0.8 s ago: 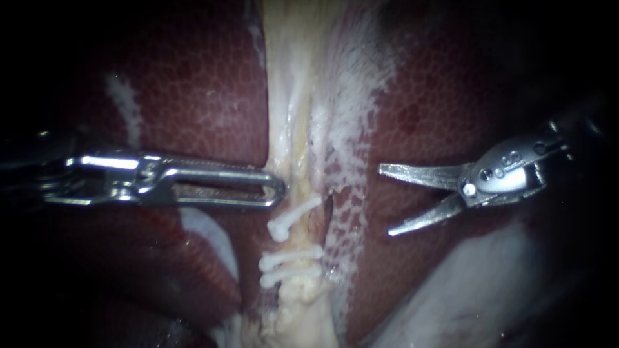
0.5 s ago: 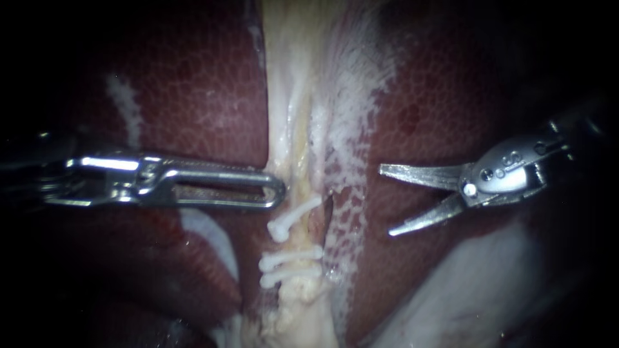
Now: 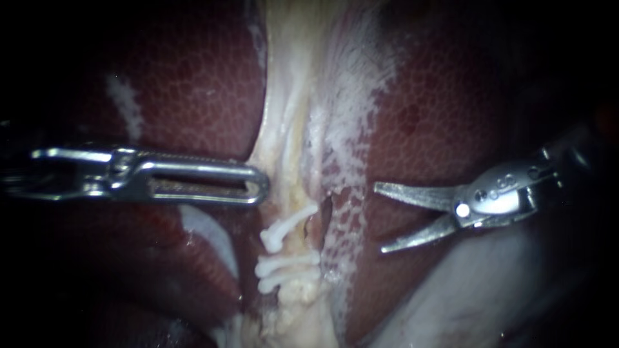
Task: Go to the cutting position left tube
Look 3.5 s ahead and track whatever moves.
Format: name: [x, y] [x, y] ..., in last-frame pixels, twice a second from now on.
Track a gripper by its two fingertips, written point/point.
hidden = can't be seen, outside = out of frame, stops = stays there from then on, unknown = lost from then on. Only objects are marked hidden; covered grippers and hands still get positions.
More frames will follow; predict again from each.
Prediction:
pale duct with white clips: [290, 217] [274, 219] stops
left gripper: [268, 189]/[264, 185] [239, 174]/[234, 176] [239, 174]/[234, 176] [242, 176]/[237, 178] [243, 178]/[238, 179] stops
right gripper: [374, 187]/[380, 250] [323, 229]/[335, 287] [293, 225]/[307, 282] [288, 229]/[285, 280] [283, 237]/[275, 288] [276, 243]/[260, 295] [255, 252]/[242, 281] [247, 268]/[243, 274]

